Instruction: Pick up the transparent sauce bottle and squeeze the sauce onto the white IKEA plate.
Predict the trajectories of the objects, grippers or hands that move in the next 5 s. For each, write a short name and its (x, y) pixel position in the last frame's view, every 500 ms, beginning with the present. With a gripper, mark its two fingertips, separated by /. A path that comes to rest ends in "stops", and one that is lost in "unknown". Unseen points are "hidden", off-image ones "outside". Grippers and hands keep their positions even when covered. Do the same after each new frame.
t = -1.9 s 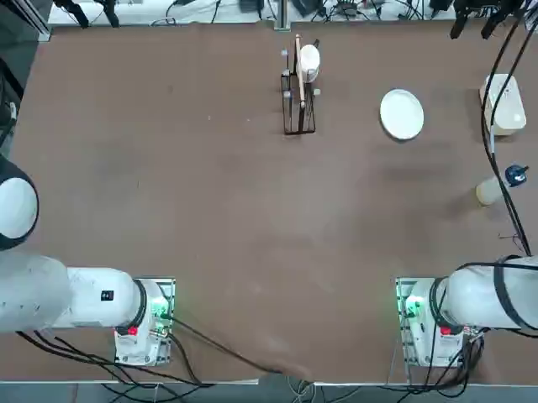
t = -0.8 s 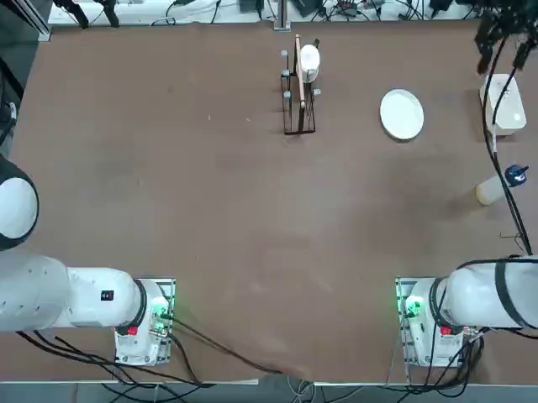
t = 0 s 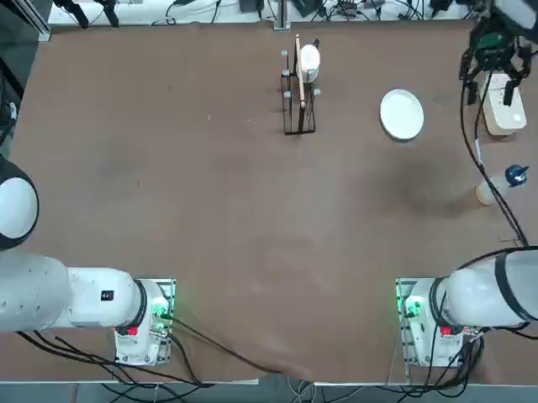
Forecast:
transparent sauce bottle with blue cap: (499, 186) (499, 186) (499, 186) (499, 186) (499, 186) (499, 186) (499, 186) (500, 186) (498, 171) (493, 141) (478, 107)
right gripper: (472, 102)/(508, 104) (472, 123)/(494, 129) (486, 137)/(493, 154) (495, 154)/(494, 177) (500, 163)/(497, 187) (502, 170)/(499, 193) (504, 171)/(504, 196) (503, 175)/(507, 196) (501, 159)/(506, 178) (495, 130)/(499, 148) (483, 95)/(488, 112)

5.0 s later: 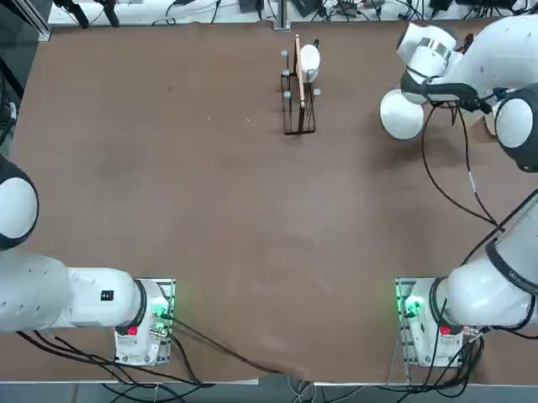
transparent sauce bottle with blue cap: (478, 107) (455, 89) (426, 92) (401, 97) (390, 100) (377, 99) (384, 104) (387, 107) (382, 100) (378, 89) (388, 88)
right gripper: (483, 95)/(488, 112) (456, 81)/(461, 97) (429, 81)/(435, 97) (403, 87)/(410, 102) (392, 89)/(398, 107) (376, 89)/(382, 107) (382, 93)/(389, 114) (386, 96)/(392, 117) (382, 89)/(387, 112) (379, 79)/(382, 102) (390, 78)/(392, 101)

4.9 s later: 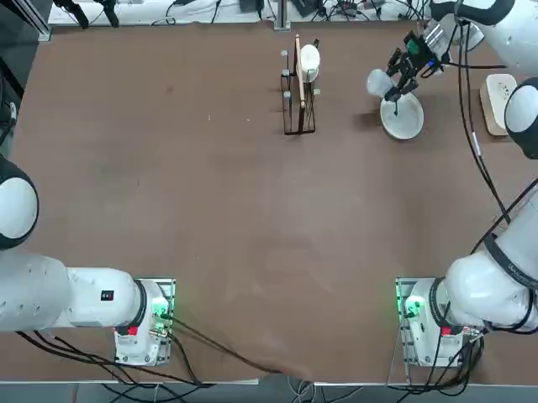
transparent sauce bottle with blue cap: (385, 87) (396, 90) (398, 94) (395, 97) (385, 94) (384, 86) (394, 82) (398, 87) (407, 90) (423, 93) (441, 98)
right gripper: (387, 77)/(389, 100) (398, 80)/(400, 103) (401, 84)/(402, 108) (399, 87)/(399, 112) (390, 86)/(389, 110) (389, 78)/(388, 101) (398, 73)/(398, 95) (402, 80)/(402, 100) (411, 84)/(413, 102) (426, 84)/(431, 101) (446, 86)/(452, 101)

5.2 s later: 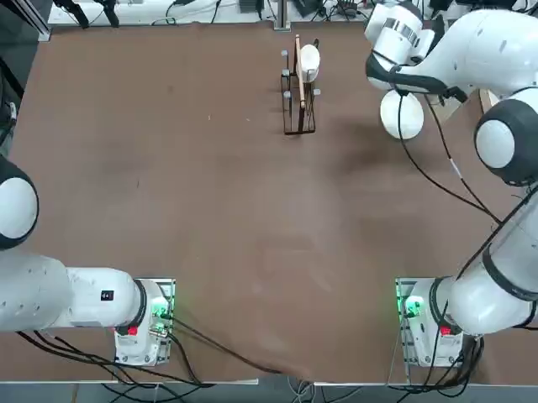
transparent sauce bottle with blue cap: (452, 101) (474, 123) (503, 149) (510, 165) (513, 178) (512, 187) (510, 191) (504, 187) stops
right gripper: (457, 86)/(464, 102) (476, 109)/(481, 126) (500, 138)/(504, 156) (509, 154)/(515, 175) (513, 166)/(521, 188) (513, 173)/(522, 195) (514, 175)/(521, 201) (504, 164)/(503, 188) (472, 139)/(468, 163) (439, 107)/(446, 123) (426, 94)/(434, 108)

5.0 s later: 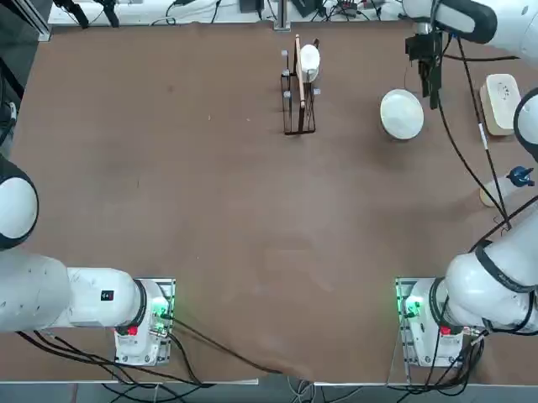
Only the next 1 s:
right gripper: (426, 94)/(434, 108) (415, 86)/(435, 95) (430, 55)/(456, 65)

